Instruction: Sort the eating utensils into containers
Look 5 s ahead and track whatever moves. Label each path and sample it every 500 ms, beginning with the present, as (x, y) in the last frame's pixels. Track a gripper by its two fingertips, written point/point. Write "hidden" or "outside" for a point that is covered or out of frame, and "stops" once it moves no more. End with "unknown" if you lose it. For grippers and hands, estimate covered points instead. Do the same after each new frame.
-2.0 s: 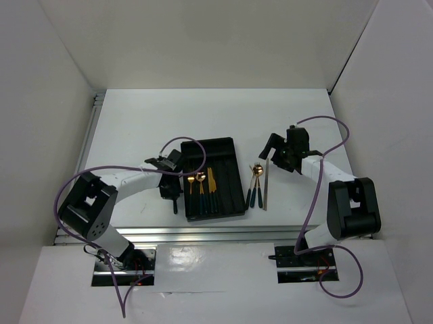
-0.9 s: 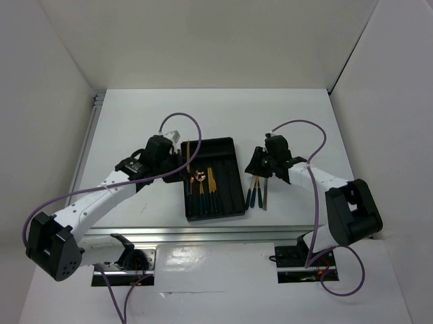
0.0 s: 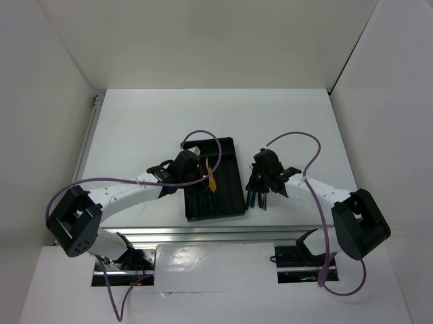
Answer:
robot's left gripper: (210, 191)/(210, 191) (212, 193)/(212, 193) (214, 195)/(214, 195) (215, 197)/(215, 197) (209, 193)/(221, 190) (193, 176)/(212, 173) (164, 172)/(183, 166) (160, 174)/(178, 167) (159, 179)/(177, 172) (158, 178)/(177, 171) (159, 182)/(177, 174)
robot's right gripper: (247, 188)/(247, 188) (247, 194)/(247, 194) (245, 197)/(245, 197) (243, 201)/(243, 201) (242, 194)/(247, 196) (234, 169)/(256, 172) (247, 158)/(269, 163) (257, 164)/(258, 164) (252, 166)/(272, 172) (256, 178)/(266, 181) (246, 184)/(255, 186)

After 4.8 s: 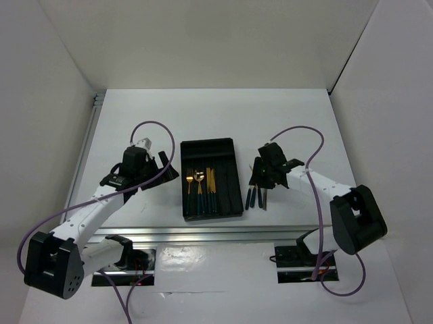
gold fork with dark green handle: (250, 188) (250, 188) (250, 187) (249, 182) (243, 158) (217, 172) (209, 174) (204, 175) (200, 177) (197, 179) (194, 183)
robot's left gripper: (159, 181)/(177, 174) (158, 181)/(177, 174) (157, 180)/(176, 173) (157, 180)/(175, 173) (156, 180)/(175, 173) (151, 179)/(170, 170) (148, 177)/(166, 168) (146, 178)/(164, 167) stops
robot's right gripper: (250, 183)/(258, 185) (246, 185)/(255, 187) (247, 187)/(253, 188) (250, 182)/(250, 182) (242, 157)/(242, 157) (216, 172)/(216, 172) (207, 172)/(207, 172) (206, 173)/(206, 173) (200, 177)/(200, 177) (194, 178)/(194, 178) (191, 182)/(191, 182)

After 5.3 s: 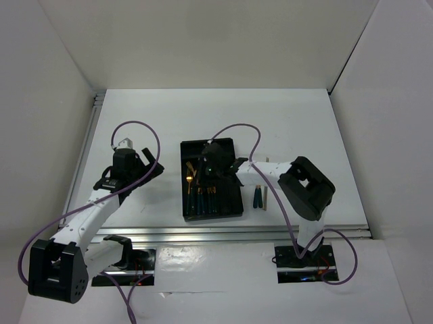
gold spoon with dark green handle: (256, 186) (256, 186) (256, 186) (256, 186) (256, 186) (254, 185) (251, 183) (250, 178) (249, 164) (210, 174) (200, 180)
robot's right gripper: (191, 186)/(191, 186) (188, 186)/(190, 187) (186, 184)/(195, 185) (232, 152)/(243, 156) (255, 182)/(260, 184) (252, 189)/(257, 190) (249, 185)/(253, 186) (250, 184)/(252, 184) (248, 164)/(250, 164) (211, 175)/(213, 175) (199, 182)/(201, 182)

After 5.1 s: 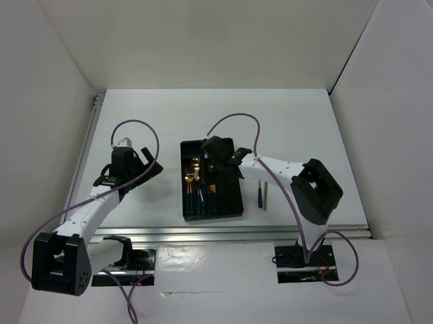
gold spoon with dark green handle: (198, 182) (198, 188) (200, 190) stops
gold fork with dark green handle: (260, 185) (260, 185) (260, 185) (260, 185) (260, 185) (260, 185) (260, 185) (259, 184) (254, 181) (241, 180) (215, 180)
robot's right gripper: (198, 185)/(200, 185) (198, 191)/(200, 191) (198, 191)/(202, 191) (194, 187)/(206, 186) (227, 149)/(248, 153) (246, 170)/(267, 175) (254, 181)/(268, 185) (253, 183)/(263, 185) (255, 182)/(255, 182) (248, 162)/(248, 162) (206, 172)/(206, 172)

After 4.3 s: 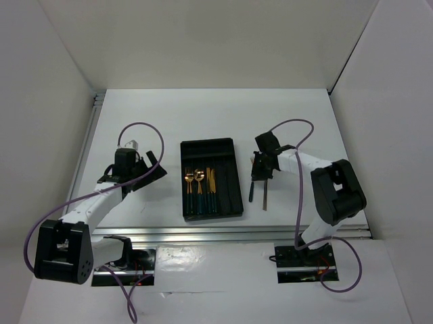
gold fork with dark green handle: (252, 180) (226, 180) (200, 180) (192, 184) (189, 187) stops
robot's left gripper: (147, 181)/(165, 172) (147, 180)/(165, 171) (147, 179)/(165, 170) (147, 179)/(165, 170) (147, 179)/(165, 170) (147, 179)/(165, 170) (147, 178)/(164, 169) (148, 178)/(166, 169) (149, 177)/(166, 168) (145, 157)/(163, 148) (139, 136)/(161, 129)
robot's right gripper: (254, 179)/(254, 179) (223, 156)/(223, 156) (199, 179)/(199, 179) (193, 184)/(193, 184) (190, 188)/(190, 188) (183, 187)/(189, 189) (189, 170)/(202, 171) (242, 158)/(256, 163) (260, 166)/(274, 172) stops

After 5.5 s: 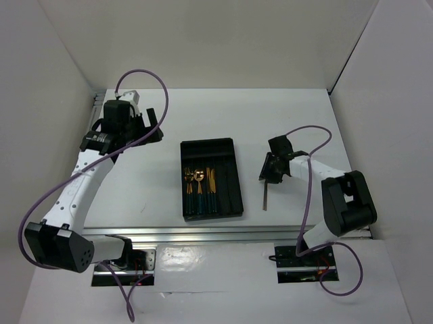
metal chopstick: (265, 184) (265, 183) (263, 181) (260, 180) (255, 167) (238, 161) (223, 170) (222, 178) (222, 183) (221, 186) (221, 186)
robot's right gripper: (260, 179)/(266, 181) (261, 179)/(267, 182) (261, 178)/(264, 179) (261, 176)/(261, 176) (258, 164)/(258, 164) (235, 159)/(235, 159) (221, 166)/(221, 166) (221, 175)/(221, 175) (222, 180)/(222, 180) (222, 184)/(222, 184) (220, 184)/(220, 184)

